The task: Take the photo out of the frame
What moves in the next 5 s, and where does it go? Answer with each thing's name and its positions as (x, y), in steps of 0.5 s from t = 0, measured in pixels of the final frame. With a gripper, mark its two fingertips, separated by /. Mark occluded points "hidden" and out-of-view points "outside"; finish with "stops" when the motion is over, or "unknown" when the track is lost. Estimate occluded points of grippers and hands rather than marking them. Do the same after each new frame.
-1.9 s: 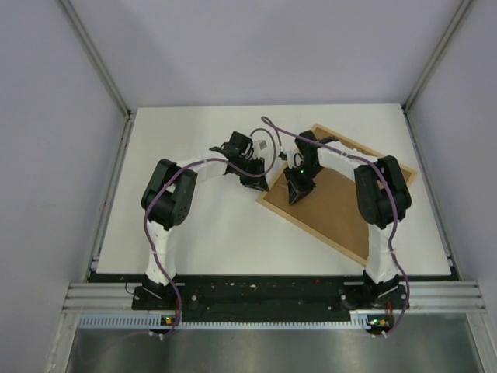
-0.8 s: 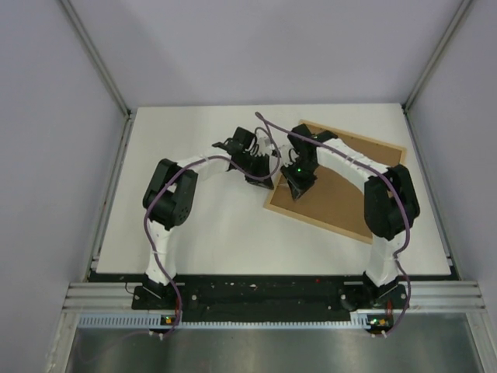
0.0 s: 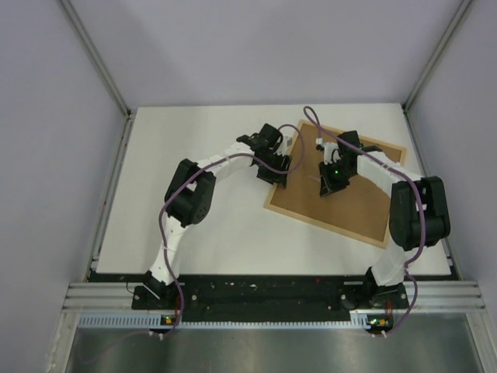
wooden picture frame with brown backing: (339, 181) (339, 181) (340, 182) (340, 186) (340, 186) (340, 186) (341, 187) (340, 192) stops
small thin screwdriver: (321, 180) (320, 178) (320, 178) (319, 179) (319, 179) (314, 168) (307, 169) (305, 173) stops
robot's left gripper: (273, 183)/(285, 187) (273, 184)/(282, 188) (276, 185)/(276, 185) (275, 184)/(276, 185) (269, 180)/(284, 184) (276, 172)/(288, 174) (280, 176)/(285, 176) (279, 184)/(283, 184) stops
robot's right gripper: (322, 195)/(323, 194) (321, 193)/(323, 192) (321, 193)/(323, 192) (320, 194)/(322, 193) (320, 194)/(322, 194) (315, 180)/(317, 180) (309, 183)/(310, 183) (306, 187)/(308, 187) stops

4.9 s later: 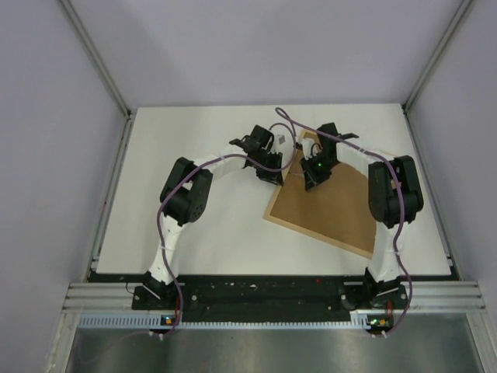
wooden picture frame with brown backing: (340, 192) (339, 192) (336, 191) (334, 190) (331, 188) (328, 186) (325, 183) (319, 179) stops
small thin screwdriver: (304, 176) (303, 176) (300, 175) (296, 174) (292, 173) (288, 172) (284, 171) (283, 166) (297, 167) (312, 176) (310, 177)
robot's left gripper: (279, 184)/(283, 185) (278, 185)/(282, 185) (277, 184)/(280, 185) (274, 184)/(277, 185) (271, 183)/(275, 183) (268, 186)/(272, 185) (265, 188)/(275, 187) (263, 185)/(273, 184) (252, 164)/(265, 164) (264, 165)/(278, 169) (257, 162)/(271, 168)
robot's right gripper: (306, 190)/(308, 189) (305, 191)/(306, 190) (302, 191)/(304, 190) (299, 190)/(301, 190) (297, 186)/(298, 186) (291, 187)/(293, 186) (287, 185)/(289, 184) (285, 180)/(287, 179) (301, 180)/(303, 179) (316, 195)/(318, 194) (313, 192)/(315, 191)

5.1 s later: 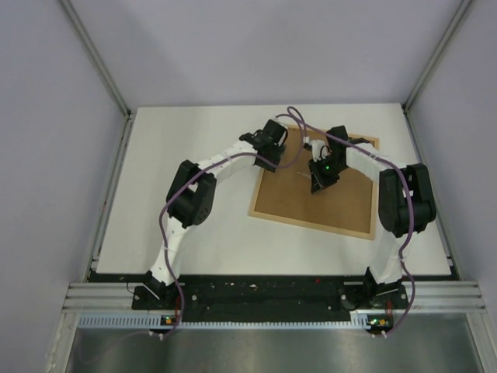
robot's left gripper: (257, 162)/(271, 168) (259, 164)/(267, 168) (264, 166)/(264, 166) (262, 167)/(268, 168) (255, 160)/(267, 164) (257, 163)/(265, 166) (259, 164)/(260, 164) (258, 163)/(262, 164) stops

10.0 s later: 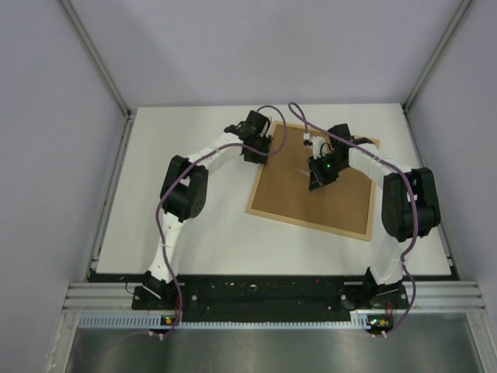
wooden picture frame with brown backing: (318, 179) (318, 179) (318, 179) (318, 179) (319, 179) (319, 180) (319, 184) (317, 192) (316, 200) stops
small thin screwdriver: (310, 174) (310, 174) (310, 174) (310, 173) (310, 173) (307, 156) (304, 148) (301, 152) (298, 155) (294, 159) (290, 163)
robot's left gripper: (258, 163)/(266, 164) (259, 164)/(266, 165) (260, 164)/(263, 164) (261, 164)/(263, 164) (262, 165)/(264, 164) (263, 149)/(273, 147) (263, 154)/(274, 155) (265, 158)/(268, 158) (260, 176)/(263, 177) (251, 164)/(264, 164) (258, 165)/(266, 164)
robot's right gripper: (311, 189)/(312, 188) (311, 189)/(312, 188) (311, 189)/(312, 188) (310, 188)/(312, 187) (310, 188)/(312, 187) (309, 177)/(311, 176) (302, 159)/(303, 159) (303, 165)/(304, 164) (300, 169)/(302, 169) (296, 175)/(297, 175) (293, 177)/(295, 176)

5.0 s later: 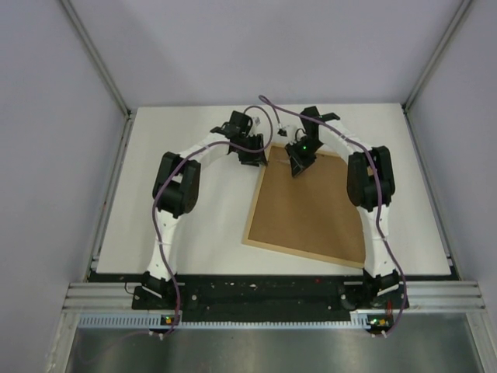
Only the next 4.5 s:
wooden picture frame with brown backing: (315, 204) (315, 204) (315, 204) (315, 204) (315, 204) (315, 204) (315, 204) (317, 204) (321, 205) (325, 208)
robot's left gripper: (258, 165)/(266, 164) (261, 164)/(265, 164) (262, 164)/(265, 164) (262, 165)/(265, 164) (263, 165)/(264, 165) (263, 165)/(264, 165) (263, 166)/(264, 166) (265, 166)/(265, 166) (270, 168)/(271, 168) (272, 171)/(274, 171)
robot's right gripper: (293, 177)/(294, 176) (288, 179)/(289, 178) (288, 179)/(289, 179) (286, 178)/(288, 178) (286, 178)/(288, 178) (286, 179)/(287, 178) (284, 178)/(285, 178) (286, 179)/(287, 178) (292, 178)/(293, 178) (302, 171)/(303, 170)

